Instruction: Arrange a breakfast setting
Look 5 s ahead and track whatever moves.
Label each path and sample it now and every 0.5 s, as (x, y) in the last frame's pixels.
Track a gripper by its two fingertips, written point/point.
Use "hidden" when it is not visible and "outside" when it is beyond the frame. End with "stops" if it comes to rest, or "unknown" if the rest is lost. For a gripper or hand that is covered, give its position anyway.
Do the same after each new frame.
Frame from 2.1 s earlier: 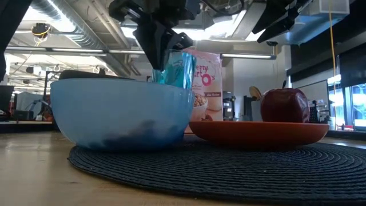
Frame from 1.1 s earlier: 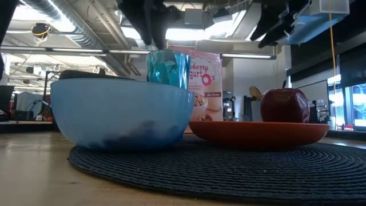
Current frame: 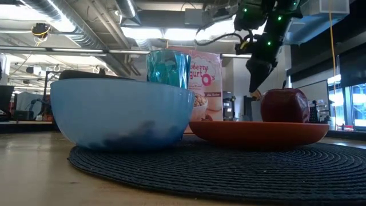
spoon with lilac handle: (260, 109) (260, 108) (259, 103) (254, 79) (233, 41) (212, 3) (209, 3) (204, 5) (202, 7) (198, 9) (200, 13)
robot's left gripper: outside outside outside outside outside outside outside outside outside outside (209, 7)/(211, 8)
robot's right gripper: (251, 91)/(255, 87) (254, 95)/(256, 93) (256, 91)/(256, 90) (257, 64)/(257, 64) (240, 3)/(240, 3) outside outside outside outside outside outside

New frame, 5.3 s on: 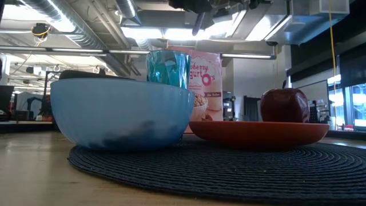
spoon with lilac handle: (201, 16) hidden hidden (293, 82) (333, 114) (339, 117) (326, 137) (320, 143) stops
robot's left gripper: (209, 8)/(210, 8) (213, 4)/(215, 4) (195, 4)/(199, 9) (176, 5)/(178, 5) (170, 9)/(170, 9) (160, 40)/(160, 40) (156, 26)/(156, 26) (153, 29)/(153, 29) stops
robot's right gripper: outside outside (237, 12)/(237, 12) (275, 78)/(276, 79) (305, 111)/(305, 111) (317, 120)/(318, 120) (318, 139)/(320, 140) (307, 137)/(310, 138) (323, 125)/(326, 126) (319, 130)/(319, 131) (309, 136)/(309, 136)

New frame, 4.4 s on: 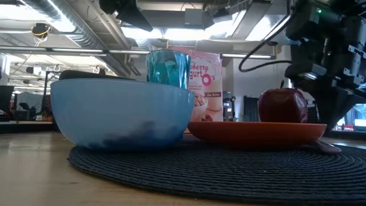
spoon with lilac handle: (319, 144) (320, 145) (323, 145) (325, 146) stops
robot's left gripper: (153, 31)/(153, 31) (153, 31)/(153, 31) (153, 31)/(153, 31) (155, 15)/(155, 15) (127, 2)/(127, 2) (105, 20)/(105, 20) (102, 38)/(102, 38) (98, 41)/(97, 41) (96, 39)/(96, 39) (94, 43)/(94, 43) (94, 55)/(94, 55)
robot's right gripper: (323, 131)/(323, 131) (313, 137)/(313, 137) (296, 132)/(296, 132) (262, 76)/(262, 76) outside outside (262, 24)/(262, 24) (280, 24)/(279, 24) (276, 53)/(276, 53) (282, 54)/(282, 54) (280, 68)/(280, 68)

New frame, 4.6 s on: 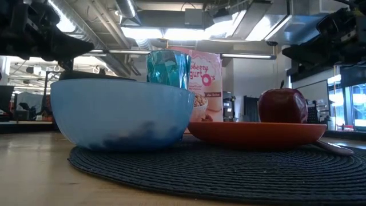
robot's left gripper: (94, 46)/(94, 46) (95, 55)/(95, 55) stops
robot's right gripper: (283, 54)/(283, 54) (281, 75)/(281, 75) stops

